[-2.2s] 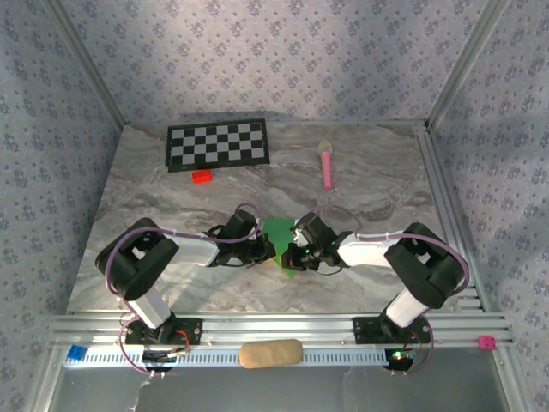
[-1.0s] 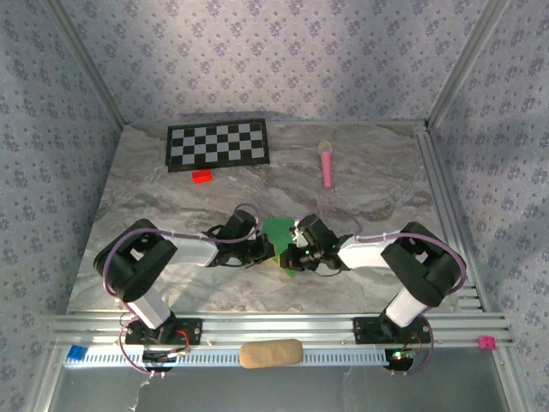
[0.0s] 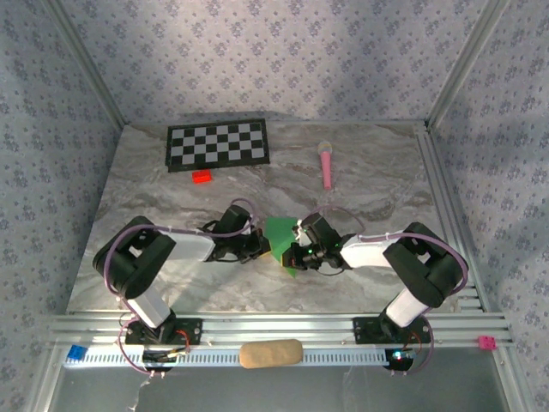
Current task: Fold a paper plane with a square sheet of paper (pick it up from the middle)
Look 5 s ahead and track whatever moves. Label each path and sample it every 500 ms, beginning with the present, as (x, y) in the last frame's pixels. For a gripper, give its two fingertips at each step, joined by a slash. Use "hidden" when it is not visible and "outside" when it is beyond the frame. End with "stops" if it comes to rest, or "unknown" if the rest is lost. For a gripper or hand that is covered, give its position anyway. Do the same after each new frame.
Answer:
robot's left gripper: (270, 250)/(270, 250) (261, 242)/(262, 241) (277, 247)/(277, 247) (273, 247)/(273, 246) (273, 247)/(273, 246) (271, 248)/(271, 248) (263, 242)/(268, 240) (239, 239)/(248, 233) (242, 243)/(252, 237) (244, 245)/(254, 238) (250, 240)/(260, 233)
robot's right gripper: (282, 264)/(283, 264) (285, 266)/(285, 266) (286, 266)/(287, 266) (283, 262)/(283, 262) (278, 260)/(278, 260) (299, 268)/(300, 268) (301, 248)/(309, 249) (298, 244)/(308, 245) (290, 247)/(299, 248) (287, 251)/(290, 251) (285, 246)/(285, 246)

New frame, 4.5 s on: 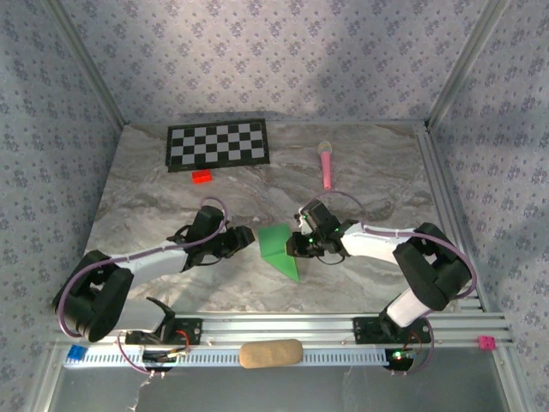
green paper sheet: (279, 247) (278, 246) (277, 244) (278, 243) (277, 243) (276, 244) (274, 244) (272, 244) stops
robot's left gripper: (244, 245)/(254, 238) (250, 240)/(261, 233) (254, 242)/(265, 233) (259, 240)/(267, 233) (264, 236)/(265, 235) (262, 232)/(262, 232) (257, 236)/(258, 236) stops
robot's right gripper: (288, 251)/(290, 251) (285, 246)/(285, 246) (284, 244)/(284, 244) (285, 242)/(285, 242) (286, 243)/(287, 243) (291, 246)/(298, 247) (309, 231)/(320, 232) (317, 234)/(328, 235) (283, 256)/(296, 246) (279, 265)/(287, 255) (278, 260)/(284, 254)

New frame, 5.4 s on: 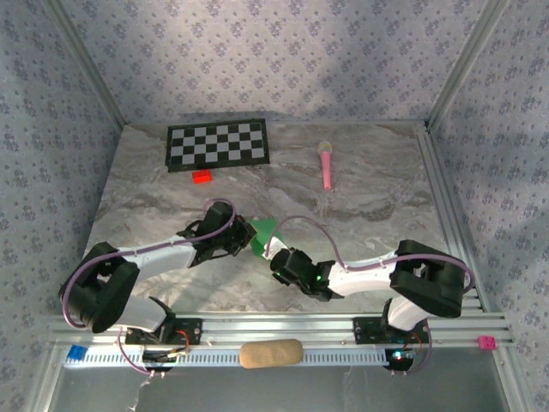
robot's left gripper: (255, 234)/(255, 233) (254, 235)/(256, 232) (242, 236)/(252, 225) (243, 237)/(250, 229) (249, 241)/(254, 235) (250, 242)/(254, 239) (250, 245)/(253, 242) (250, 246)/(253, 243) (250, 246)/(252, 243) (251, 242)/(254, 239) (266, 233)/(268, 231)

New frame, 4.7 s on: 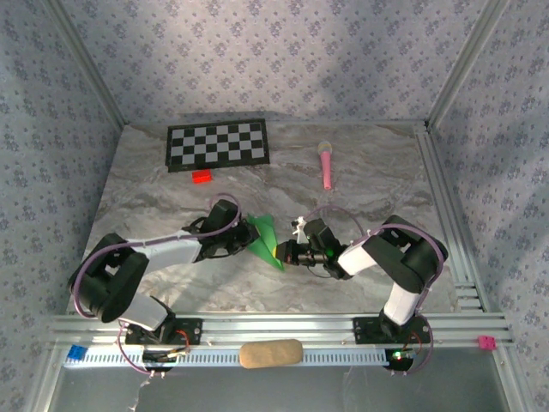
robot's left gripper: (255, 237)/(258, 235) (266, 235)/(268, 234) stops
robot's right gripper: (274, 253)/(274, 253) (274, 252)/(274, 252) (274, 252)/(274, 252) (274, 252)/(275, 252) (275, 252)/(275, 252) (274, 252)/(275, 252) (277, 255)/(280, 256) (278, 256)/(280, 257) (280, 261)/(282, 261) (281, 263)/(282, 264) (284, 267)/(285, 268)

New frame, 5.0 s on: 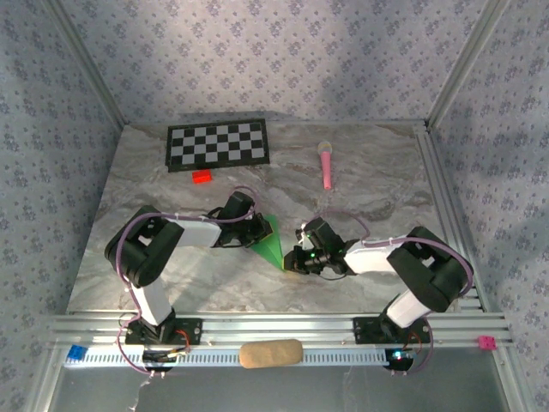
robot's left gripper: (269, 233)/(271, 232) (269, 234)/(271, 232) (269, 234)/(271, 232) (269, 234)/(271, 232) (269, 234)/(271, 232) (269, 234)/(271, 233) (269, 235)/(271, 233) (269, 235)/(271, 233) (268, 235)/(271, 233) (272, 235)/(274, 234) (274, 245)/(275, 244)
robot's right gripper: (284, 267)/(285, 267) (286, 269)/(288, 269) (291, 269)/(292, 269) (271, 256)/(271, 256) (274, 262)/(274, 262) (281, 269)/(281, 269) (285, 263)/(285, 263) (273, 252)/(273, 253) (277, 258)/(277, 258) stops

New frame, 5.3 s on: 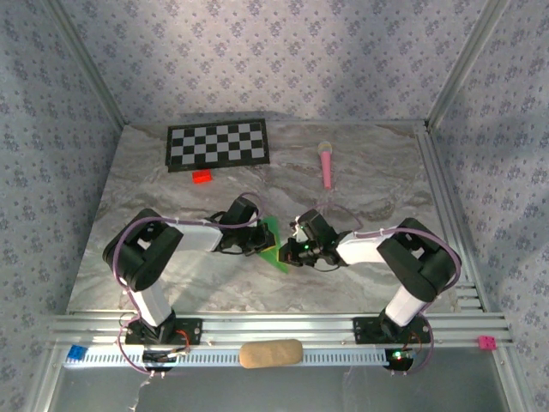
robot's left gripper: (274, 245)/(275, 244) (274, 244)/(274, 243) (268, 238)/(269, 238) (264, 233)/(265, 232) (258, 225)/(260, 224) (252, 221)/(253, 220) (265, 219)/(267, 218) (268, 238)/(270, 237) stops
robot's right gripper: (278, 259)/(278, 259) (276, 258)/(276, 258) (278, 259)/(279, 259) (279, 259)/(279, 259) (279, 259)/(279, 259) (282, 262)/(282, 262) (283, 265)/(284, 265) (286, 265)/(286, 265) (273, 253)/(273, 253) (283, 264)/(284, 264) (299, 278)/(300, 278)

